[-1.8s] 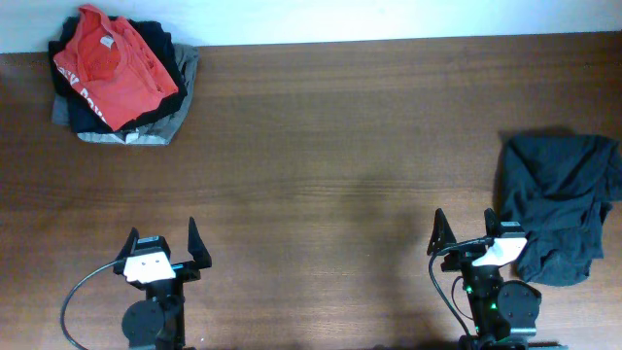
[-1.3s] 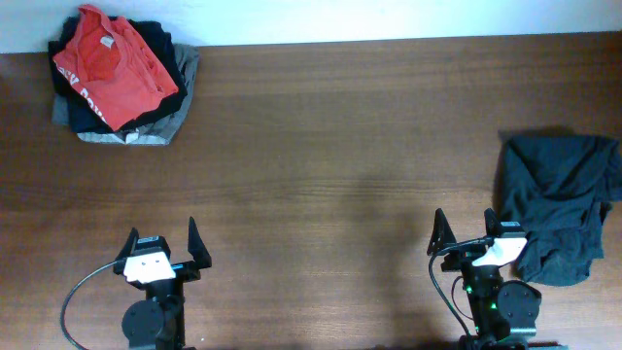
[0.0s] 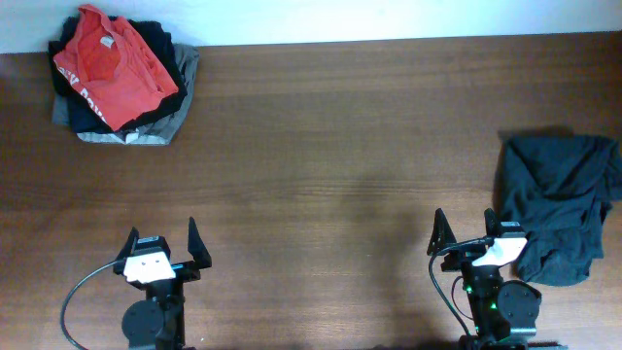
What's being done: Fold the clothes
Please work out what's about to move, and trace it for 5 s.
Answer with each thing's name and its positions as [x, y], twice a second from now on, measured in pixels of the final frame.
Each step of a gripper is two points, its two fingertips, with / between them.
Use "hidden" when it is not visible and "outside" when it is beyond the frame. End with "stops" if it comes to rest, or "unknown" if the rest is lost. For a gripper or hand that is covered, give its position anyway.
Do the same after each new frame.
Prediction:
dark teal T-shirt: [558, 204] [558, 204] [558, 204] [558, 204] [558, 204] [558, 204] [558, 204] [522, 191] [477, 174] [433, 157] [356, 157]
robot's right gripper: [441, 210]/[488, 211] [430, 210]/[467, 205] [476, 189]/[525, 193] [593, 117]/outside [616, 153]/outside [566, 167]/[608, 191] [561, 168]/[603, 190] [575, 181]/[576, 181] [544, 137]/[544, 137] [390, 106]/[391, 106] [261, 149]/[286, 139]

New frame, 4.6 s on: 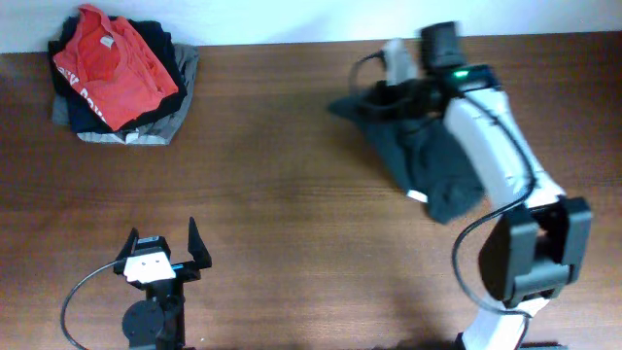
dark teal T-shirt: [424, 154] [356, 157] [356, 157] [356, 157] [356, 157] [356, 157] [356, 157] [346, 160] [337, 163] [333, 164] [328, 166]
robot's right gripper: [354, 107]/[356, 107] [269, 149]/[296, 138] [379, 109]/[424, 115] [343, 129]/[378, 136] [315, 138]/[347, 154] [304, 136]/[339, 155] [297, 144]/[314, 151] [265, 151]/[265, 151] [210, 183]/[232, 171] [235, 164]/[275, 146] [251, 159]/[290, 153]

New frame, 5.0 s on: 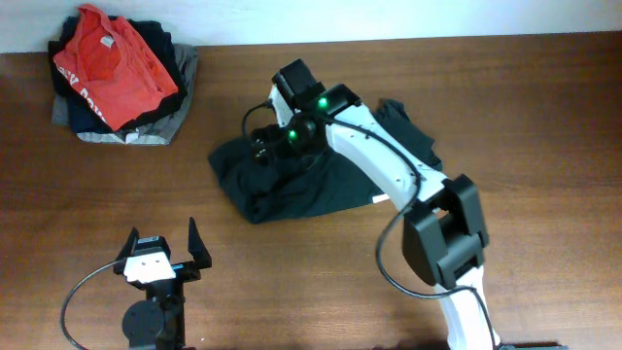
dark teal T-shirt: [328, 166] [328, 166] [328, 166] [327, 167] [318, 174] [309, 181] [305, 184] [305, 184] [317, 179] [366, 166] [391, 164]
robot's right gripper: [251, 159]/[290, 153] [244, 176]/[282, 176] [225, 183]/[254, 182] [218, 183]/[218, 183] [169, 226]/[189, 212] [219, 176]/[255, 164] [362, 124]/[404, 127] [380, 160]/[419, 160] [405, 156]/[406, 156] [473, 159]/[474, 159] [470, 154]/[511, 170]

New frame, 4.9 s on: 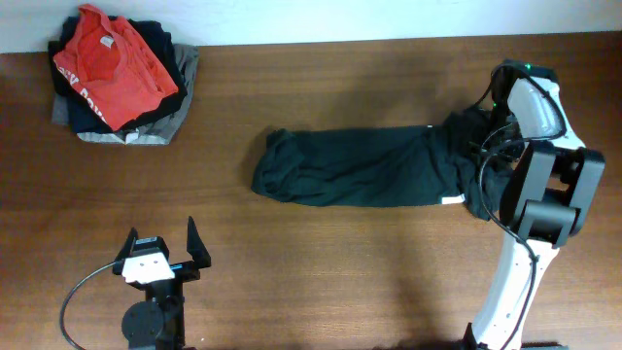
robot's left gripper: [133, 231]/[186, 218] [133, 231]/[186, 218] [134, 231]/[186, 218] [145, 207]/[205, 214] [177, 164]/[232, 191] [256, 121]/[276, 155] [264, 122]/[304, 142] [251, 140]/[293, 155] [265, 162]/[303, 179] [255, 158]/[294, 175] [246, 155]/[285, 172]
robot's right gripper: [476, 163]/[499, 172] [450, 111]/[490, 134] [397, 113]/[437, 129] [385, 114]/[427, 127] [385, 113]/[427, 126] [386, 117]/[427, 130] [386, 117]/[427, 129] [388, 117]/[429, 129] stops

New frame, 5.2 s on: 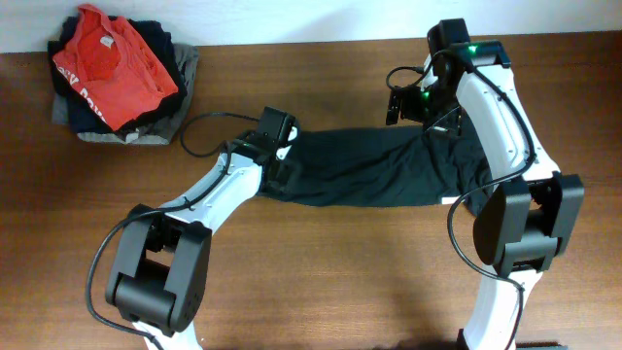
dark teal T-shirt: [391, 164] [381, 163] [353, 162] [333, 162] stops
robot's left gripper: [251, 157]/[284, 171] [263, 160]/[265, 160] [202, 137]/[213, 138] [194, 141]/[234, 142] [224, 151]/[261, 150] [232, 167]/[267, 164] [232, 163]/[269, 160] stops
robot's right gripper: [388, 121]/[430, 133] [388, 121]/[430, 133] [389, 123]/[431, 135] [389, 124]/[431, 136] [389, 124]/[431, 136] [387, 127]/[429, 138] [383, 122]/[423, 134] [380, 102]/[420, 115] [381, 110]/[416, 122] [396, 121]/[412, 127] [416, 119]/[417, 119]

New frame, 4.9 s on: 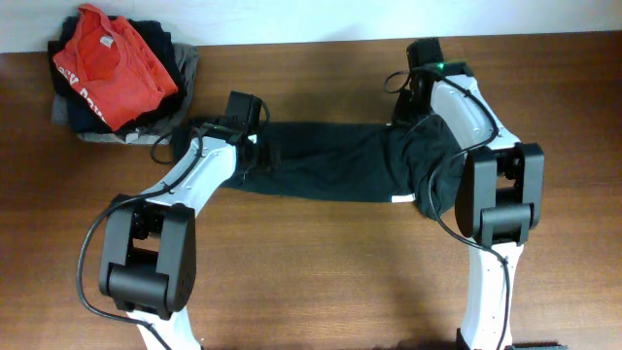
dark teal T-shirt: [333, 162] [336, 161] [338, 160] [337, 161] [337, 161] [338, 161] [344, 157] [351, 153] [344, 165] [328, 186] [328, 187]
robot's left gripper: [230, 162]/[272, 158] [233, 165]/[266, 163] [225, 162]/[268, 160] [202, 166]/[244, 158] [208, 171]/[248, 157] [222, 167]/[240, 160] [226, 162]/[226, 162] [211, 159]/[211, 159] [189, 164]/[191, 163] [171, 192]/[206, 180] [192, 225]/[237, 209]
robot's right gripper: [412, 123]/[413, 123] [431, 119]/[432, 119] [451, 138]/[451, 138] [432, 133]/[433, 133] [428, 133]/[429, 133] [428, 133]/[429, 133] [428, 133]/[429, 133] [434, 127]/[435, 127] [438, 148]/[439, 148] [442, 194]/[443, 194] [439, 189]/[440, 189]

